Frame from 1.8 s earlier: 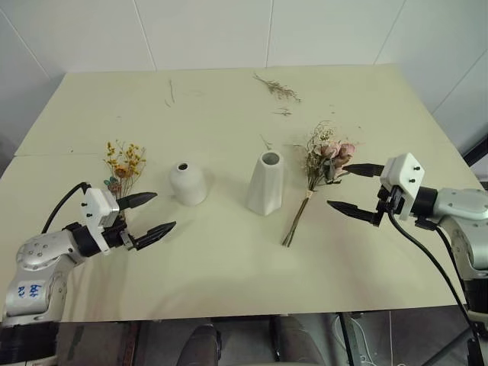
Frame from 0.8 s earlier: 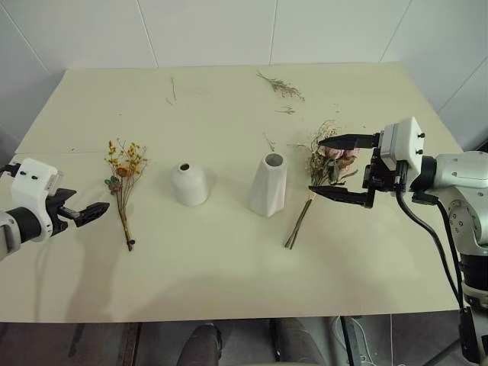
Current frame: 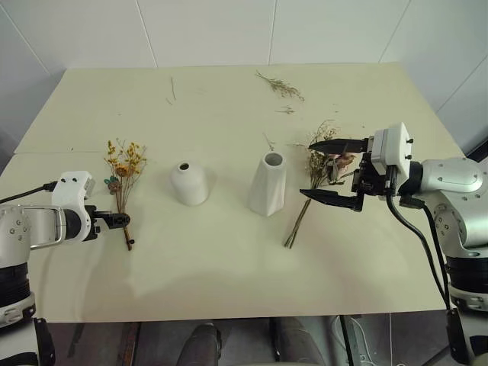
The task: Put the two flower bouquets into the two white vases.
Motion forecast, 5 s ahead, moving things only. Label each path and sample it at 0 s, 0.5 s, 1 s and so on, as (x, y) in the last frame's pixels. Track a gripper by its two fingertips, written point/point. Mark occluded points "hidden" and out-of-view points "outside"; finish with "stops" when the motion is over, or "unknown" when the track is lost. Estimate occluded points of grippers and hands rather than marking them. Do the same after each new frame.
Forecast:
yellow dried flower bouquet: (126, 178) (128, 178) (134, 178) (117, 127) (109, 51) (158, 37) (181, 48) (180, 58) (173, 59) (172, 63) (181, 70)
left gripper: (122, 217)/(130, 220) (127, 210)/(137, 214) (130, 212)/(136, 214) (122, 177)/(124, 179) (125, 110)/(127, 113) (166, 100)/(168, 103) (188, 111)/(190, 114) (188, 122)/(191, 125) (184, 120)/(186, 123) (184, 122)/(186, 125) (188, 129)/(190, 132)
right gripper: (308, 147)/(299, 191) (308, 150)/(298, 193) (310, 150)/(299, 192) (315, 148)/(303, 191) (314, 148)/(308, 202) (319, 153)/(311, 202) (320, 151)/(308, 197) (321, 147)/(307, 192) stops

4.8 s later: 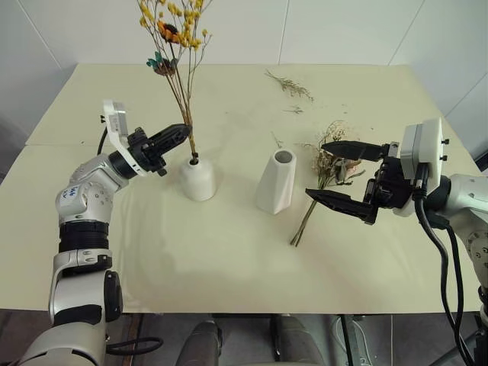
yellow dried flower bouquet: (178, 67) (184, 73) (181, 88) (168, 109) (184, 106) (177, 105) (169, 104) (164, 105) stops
pink rose bouquet: (323, 171) (323, 171) (323, 171) (323, 171) (323, 171) (323, 171) (323, 171) (323, 171) (310, 165) (332, 119) (370, 50)
left gripper: (188, 127)/(190, 130) (189, 133)/(191, 136) (187, 143)/(191, 148) (177, 148)/(189, 163) (162, 157)/(168, 179) (174, 153)/(179, 177) (187, 149)/(191, 175) (183, 153)/(188, 179) (181, 153)/(187, 180) (183, 148)/(188, 175) (187, 143)/(192, 169)
right gripper: (321, 146)/(305, 191) (321, 145)/(305, 188) (320, 145)/(304, 188) (331, 144)/(312, 183) (382, 158)/(353, 178) (351, 173)/(333, 186) (320, 189)/(313, 194) (306, 193)/(297, 196) (294, 198)/(286, 201) (326, 167)/(323, 169) (354, 112)/(350, 114)

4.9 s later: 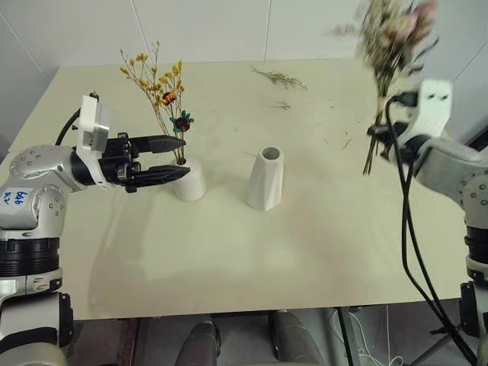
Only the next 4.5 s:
pink rose bouquet: (388, 59) (299, 11) (303, 23) (303, 29) (303, 33) (301, 36) (298, 45) (287, 57) (278, 77) (284, 87)
left gripper: (186, 143)/(191, 169) (192, 143)/(196, 168) (193, 143)/(197, 168) stops
right gripper: (371, 130)/(368, 132) (284, 41)/(279, 44) (284, 76)/(279, 79) (282, 85)/(278, 88) (282, 90)/(277, 93) (280, 92)/(275, 95) (279, 101)/(274, 104) (277, 102)/(266, 108) (289, 102)/(261, 115) (302, 110)/(268, 127)

